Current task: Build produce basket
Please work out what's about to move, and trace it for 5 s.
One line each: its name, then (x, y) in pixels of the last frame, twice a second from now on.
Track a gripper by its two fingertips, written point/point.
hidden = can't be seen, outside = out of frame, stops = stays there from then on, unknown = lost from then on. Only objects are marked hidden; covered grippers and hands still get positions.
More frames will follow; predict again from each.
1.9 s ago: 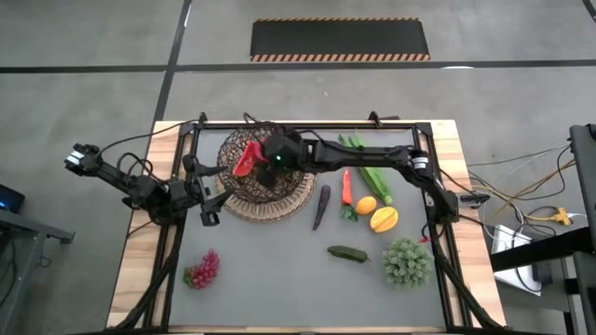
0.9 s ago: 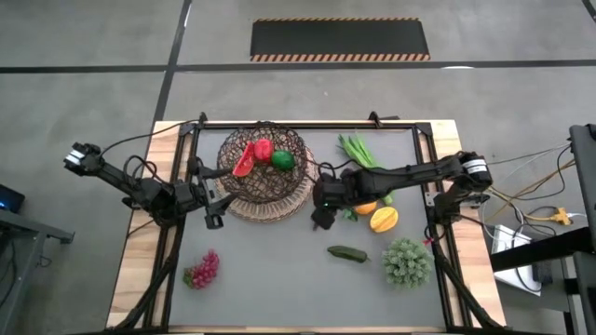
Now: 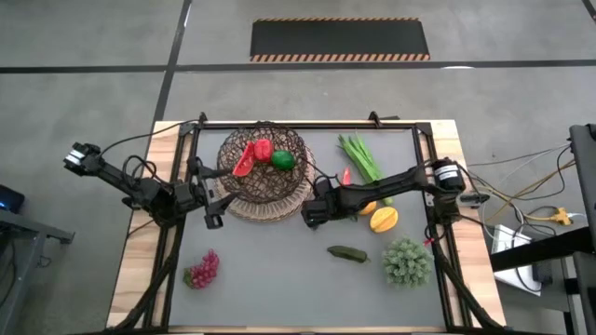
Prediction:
purple eggplant: (322, 206) (322, 206) (321, 206) (319, 209) (312, 217) (298, 227) (292, 231) (292, 231) (292, 231) (278, 204) (261, 170)
robot's left gripper: (233, 171)/(240, 190) (232, 169)/(238, 189) (232, 169)/(239, 189) (232, 170)/(239, 189) (234, 171)/(240, 191) (262, 206)/(262, 227) (281, 218)/(281, 239) (298, 221)/(299, 241) (299, 225)/(300, 235) (294, 212)/(296, 221) (261, 154)/(269, 158)
robot's right gripper: (314, 209)/(330, 201) (314, 213)/(329, 205) (319, 214)/(324, 212) (322, 210)/(324, 209) (314, 229)/(315, 227) (293, 236)/(293, 233) (295, 234)/(295, 231) (295, 234)/(294, 231) (294, 235)/(294, 230) (299, 228)/(300, 211) (316, 215)/(318, 196)

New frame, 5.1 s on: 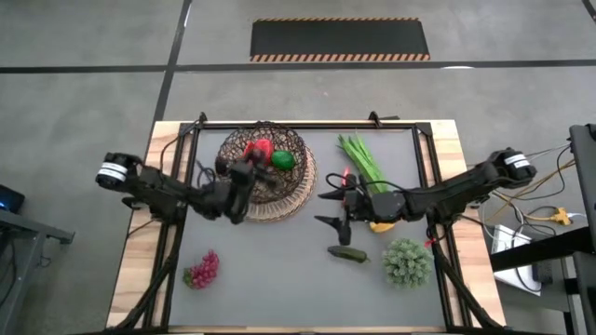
purple eggplant: (258, 164) (257, 164) (255, 163) (252, 158) (249, 155) stops
robot's left gripper: (255, 147)/(263, 149) (246, 135)/(253, 136) (284, 145)/(290, 149) (255, 137)/(261, 140) (254, 137)/(263, 140) (253, 136)/(264, 140) (248, 132)/(260, 137) (263, 152)/(272, 160) (274, 174)/(280, 186) stops
robot's right gripper: (315, 215)/(318, 197) (314, 216)/(317, 199) (314, 216)/(317, 199) (314, 214)/(317, 198) (314, 215)/(318, 198) (315, 216)/(318, 198) (315, 216)/(319, 199) (321, 214)/(328, 201) (339, 192)/(351, 186) (335, 194)/(346, 189) (331, 195)/(335, 192)

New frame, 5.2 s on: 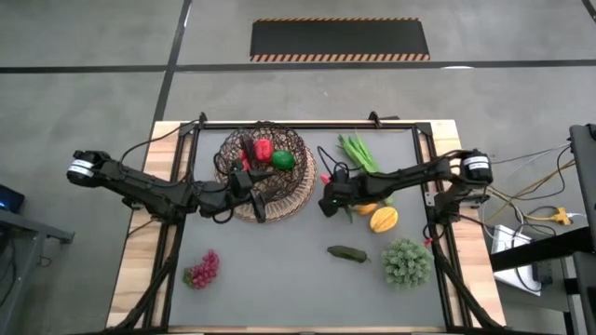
orange carrot with green leaves: (337, 195) (322, 227) (315, 234) (312, 242) (312, 238) (309, 234) (308, 232) (303, 218) (284, 186) (262, 168) (261, 167)
robot's left gripper: (274, 174)/(281, 186) (276, 182)/(282, 195) (289, 207)/(290, 221) (300, 225)/(299, 240) (295, 225)/(293, 240) (301, 227)/(299, 241) (301, 232)/(300, 235) (301, 224)/(301, 226) (277, 179)/(278, 181) (259, 160)/(260, 161) (263, 155)/(264, 156)
robot's right gripper: (330, 196)/(334, 193) (323, 233)/(323, 228) (308, 237)/(307, 230) (304, 240)/(302, 233) (305, 239)/(303, 232) (302, 236)/(301, 230) (302, 238)/(301, 227) (311, 233)/(310, 212) (332, 211)/(334, 190) (330, 207)/(334, 187) (331, 205)/(334, 187)

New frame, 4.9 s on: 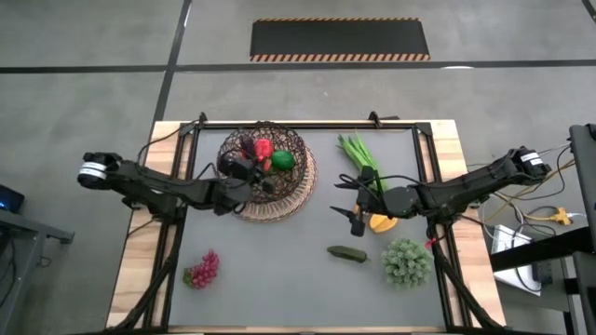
orange carrot with green leaves: (261, 167) (263, 171) (264, 175) (270, 175) (270, 177) (270, 179) stops
robot's left gripper: (262, 156)/(264, 156) (264, 157)/(266, 158) (265, 160)/(269, 161) (269, 156)/(273, 157) (268, 152)/(272, 153) (264, 150)/(275, 154) (255, 137)/(268, 141) (282, 186)/(284, 203) (288, 224)/(286, 243) (286, 218)/(286, 237) (286, 217)/(286, 236)
robot's right gripper: (331, 205)/(334, 187) (331, 205)/(334, 187) (331, 205)/(334, 187) (331, 205)/(334, 187) (331, 205)/(335, 187) (331, 206)/(335, 187) (331, 206)/(335, 188) (331, 207)/(335, 188) (333, 235)/(332, 217) (349, 259)/(347, 242) (348, 266)/(348, 257)

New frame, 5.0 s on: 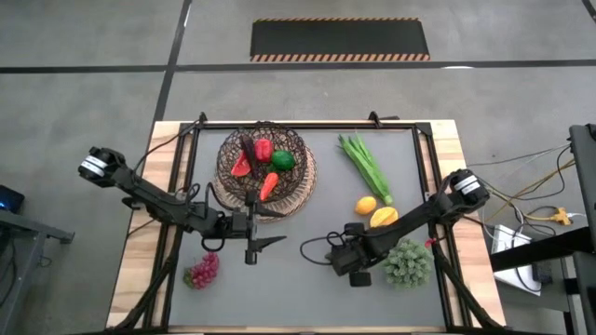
dark green cucumber: (345, 257) (337, 259) (320, 256) (317, 236) (315, 228) (313, 226) (313, 226) (307, 222) (285, 200) (262, 178) (258, 172)
robot's left gripper: (286, 217)/(286, 236) (286, 218)/(286, 237) (286, 218)/(286, 237) (286, 218)/(286, 237) (297, 218)/(298, 236) (308, 215)/(309, 232) (313, 219)/(314, 229) (311, 218)/(312, 222) (282, 177)/(284, 181) (260, 157)/(262, 159) (263, 161)/(265, 163)
robot's right gripper: (348, 266)/(348, 257) (343, 263)/(343, 260) (321, 260)/(321, 257) (315, 237)/(315, 233) (312, 227)/(312, 223) (312, 227)/(312, 223) (312, 228)/(312, 222) (317, 230)/(317, 210) (338, 213)/(339, 192) stops

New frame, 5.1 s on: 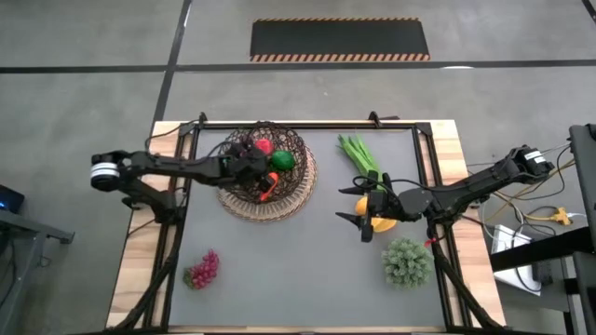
yellow lemon: (366, 206) (366, 206) (366, 206) (366, 206) hidden hidden hidden hidden (323, 207) (311, 207) (299, 211)
robot's left gripper: (262, 161)/(264, 164) (261, 160)/(265, 165) (263, 157)/(268, 164) (275, 168)/(279, 177) (278, 183)/(281, 194) (278, 184)/(281, 195) (277, 184)/(280, 195) (276, 184)/(279, 195) (276, 184)/(279, 195) (279, 200)/(281, 212) (290, 207)/(291, 220)
robot's right gripper: (337, 212)/(339, 192) (337, 212)/(339, 192) (337, 212)/(339, 193) (338, 208)/(343, 193) (355, 210)/(359, 193) (362, 216)/(361, 199) (364, 211)/(363, 197) (364, 210)/(363, 200) (346, 211)/(346, 201) (314, 213)/(315, 202) (302, 218)/(302, 208)

